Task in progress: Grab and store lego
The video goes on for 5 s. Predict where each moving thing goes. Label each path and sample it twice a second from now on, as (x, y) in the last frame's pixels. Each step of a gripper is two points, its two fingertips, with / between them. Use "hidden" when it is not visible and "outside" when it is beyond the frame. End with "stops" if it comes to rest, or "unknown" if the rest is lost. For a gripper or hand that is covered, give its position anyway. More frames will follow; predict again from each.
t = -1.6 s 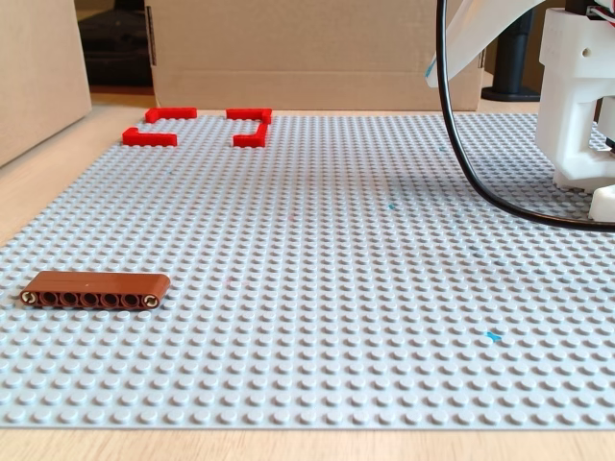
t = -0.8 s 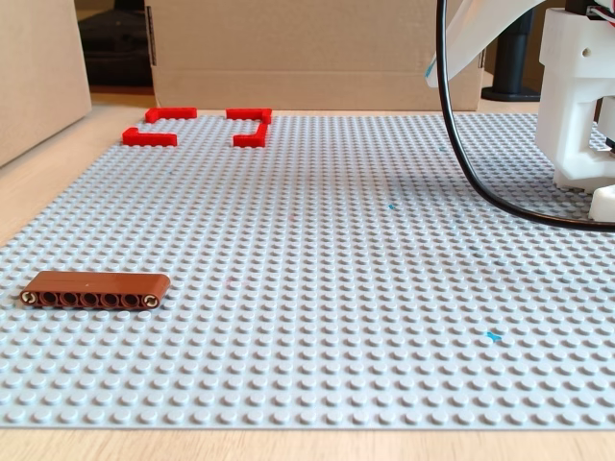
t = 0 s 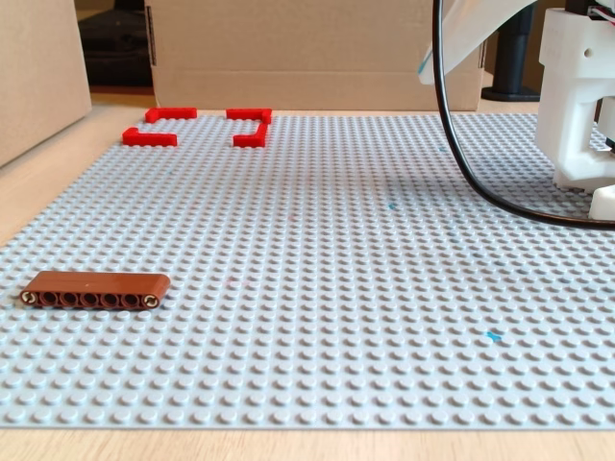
brown Lego Technic beam: (95, 290) (95, 290) (95, 290) (95, 290) (95, 290) (95, 290) (95, 290) (93, 289) (86, 270) (89, 202) (81, 134)
white robot gripper: (425, 82)/(422, 76) (381, 35)/(387, 31) (294, 24)/(306, 21) (151, 97)/(170, 89) (77, 206)/(106, 186) (86, 300)/(115, 260) (88, 299)/(117, 263) (83, 317)/(112, 277) (80, 288)/(106, 258) (83, 218)/(108, 191) (74, 148)/(98, 125)

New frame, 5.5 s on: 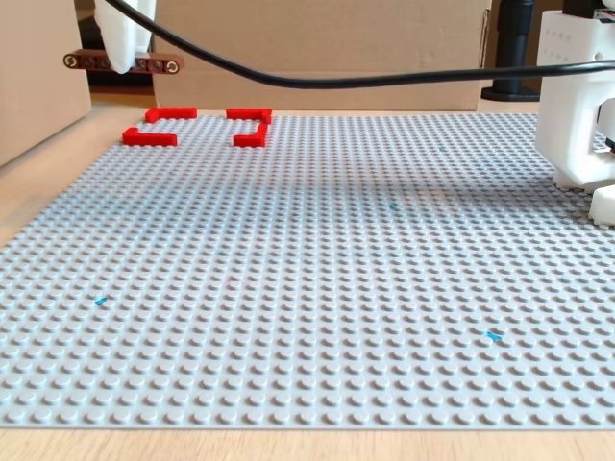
brown Lego Technic beam: (124, 61) (151, 50) (177, 35) (200, 11) (203, 2) (193, 5) (183, 7) (185, 35) (196, 82) (202, 109) (202, 116)
white robot gripper: (121, 72)/(137, 56) (150, 59)/(164, 46) (174, 49)/(184, 37) outside outside outside (174, 14)/(184, 4) (181, 42)/(191, 31) (194, 89)/(202, 77) (200, 116)/(209, 104) (199, 115)/(209, 103)

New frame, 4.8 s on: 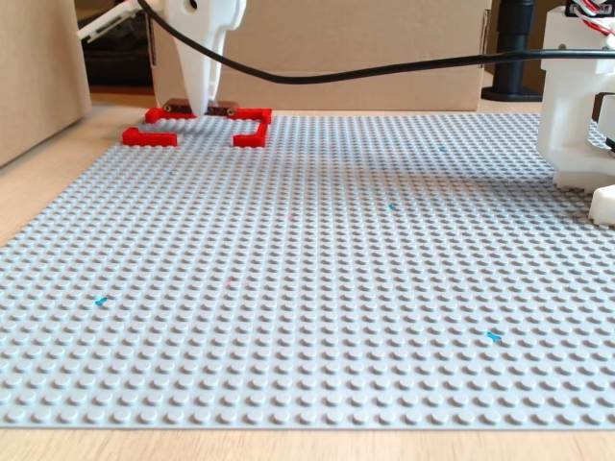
brown Lego Technic beam: (201, 108) (204, 129) stops
white robot gripper: (199, 115)/(209, 103) (199, 115)/(209, 104) outside outside outside (413, 53)/(414, 48) (411, 95)/(409, 89) (420, 135)/(418, 128) (432, 73)/(430, 67) (435, 88)/(432, 83) (435, 88)/(432, 82)

